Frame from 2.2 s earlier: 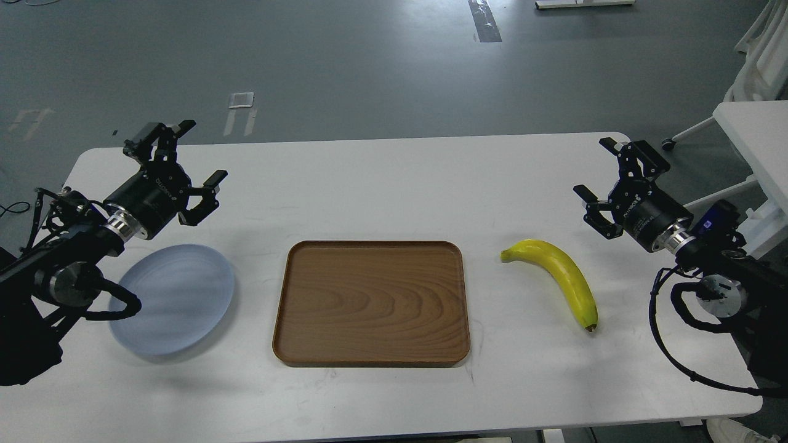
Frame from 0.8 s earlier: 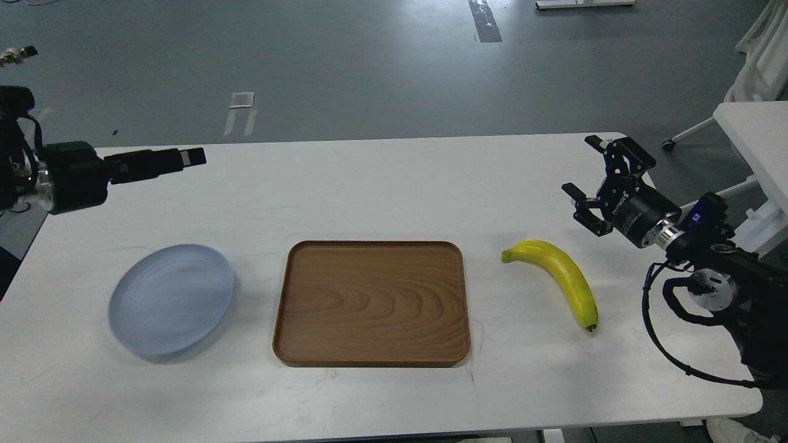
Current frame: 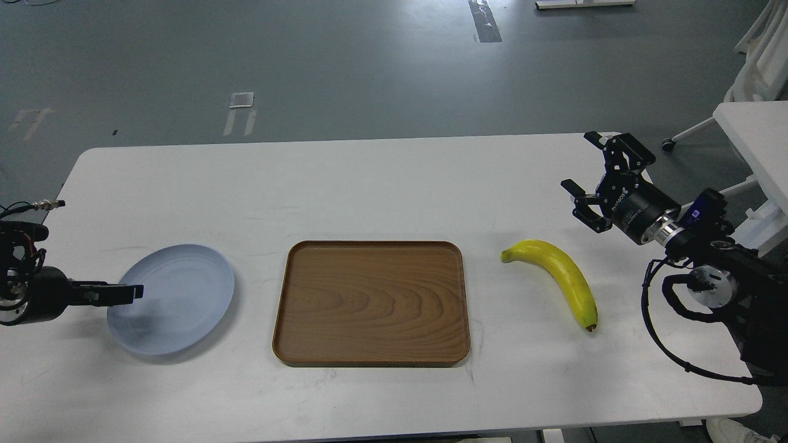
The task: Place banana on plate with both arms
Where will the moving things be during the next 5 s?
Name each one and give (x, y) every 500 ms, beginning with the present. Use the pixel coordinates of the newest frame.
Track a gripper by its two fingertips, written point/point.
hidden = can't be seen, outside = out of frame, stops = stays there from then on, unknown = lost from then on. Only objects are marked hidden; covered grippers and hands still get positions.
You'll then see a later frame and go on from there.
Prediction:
light blue plate: (171, 300) (171, 301) (178, 291) (234, 239) (303, 261) (363, 289) (378, 297) stops
robot's left gripper: (142, 289)/(101, 286) (124, 293)/(124, 293) (122, 288)/(122, 288) (181, 213)/(181, 213) (330, 221)/(330, 221) (346, 249)/(346, 249) (354, 264)/(333, 253) (368, 174)/(338, 188) (196, 90)/(222, 138) (151, 121)/(185, 165) (146, 111)/(183, 154)
robot's right gripper: (593, 132)/(568, 177) (593, 132)/(568, 177) (591, 132)/(567, 177) (595, 131)/(571, 176) (596, 132)/(572, 177) (599, 135)/(575, 180) (600, 137)/(576, 181) (600, 137)/(576, 181) (592, 142)/(569, 186) (571, 114)/(564, 159) (519, 183)/(554, 182)

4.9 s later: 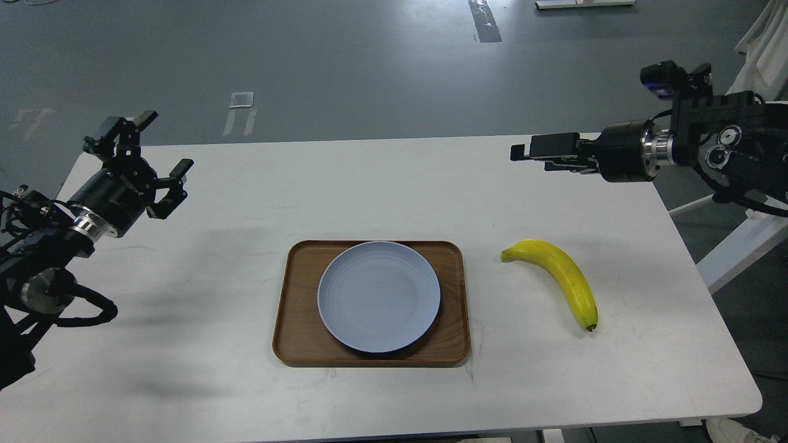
yellow banana: (559, 276) (559, 276) (559, 276) (559, 267) (539, 234) (427, 239) (396, 260) (394, 263) (396, 269) (389, 278) (389, 278)
robot's right gripper: (514, 152)/(546, 163) (553, 257)/(588, 236) (547, 279)/(580, 257) (557, 281)/(562, 277) (552, 218)/(554, 217) (427, 226)/(429, 225) (404, 262)/(408, 259) (393, 265)/(399, 261) (388, 276)/(412, 264) (362, 245)/(399, 235) (485, 96)/(491, 138)

